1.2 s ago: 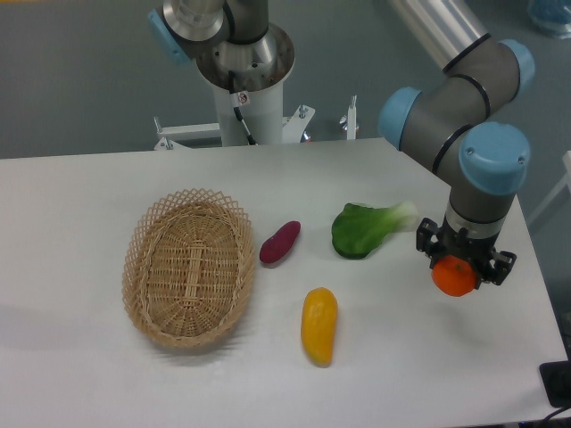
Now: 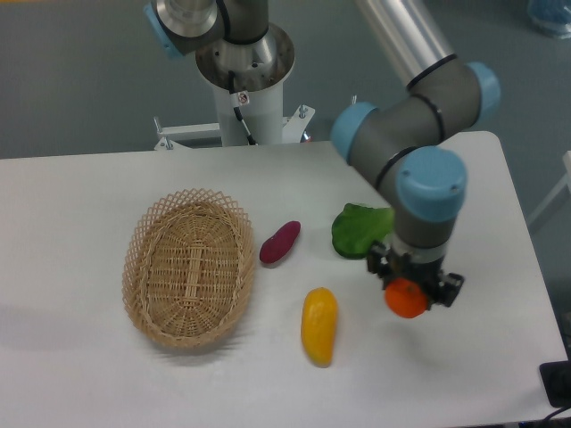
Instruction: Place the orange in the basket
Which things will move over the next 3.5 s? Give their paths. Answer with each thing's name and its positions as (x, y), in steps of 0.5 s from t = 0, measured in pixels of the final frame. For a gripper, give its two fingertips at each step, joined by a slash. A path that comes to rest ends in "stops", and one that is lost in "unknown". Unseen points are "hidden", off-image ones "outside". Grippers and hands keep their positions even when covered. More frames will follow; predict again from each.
orange: (407, 297) (326, 305) (247, 303) (202, 313) (192, 315) stops
gripper: (427, 303)/(393, 288) (338, 315)/(307, 297) (257, 309)/(231, 295) (217, 312)/(192, 299) (197, 314)/(162, 292) (246, 309)/(200, 289) (370, 291)/(318, 275) (425, 277)/(375, 257)

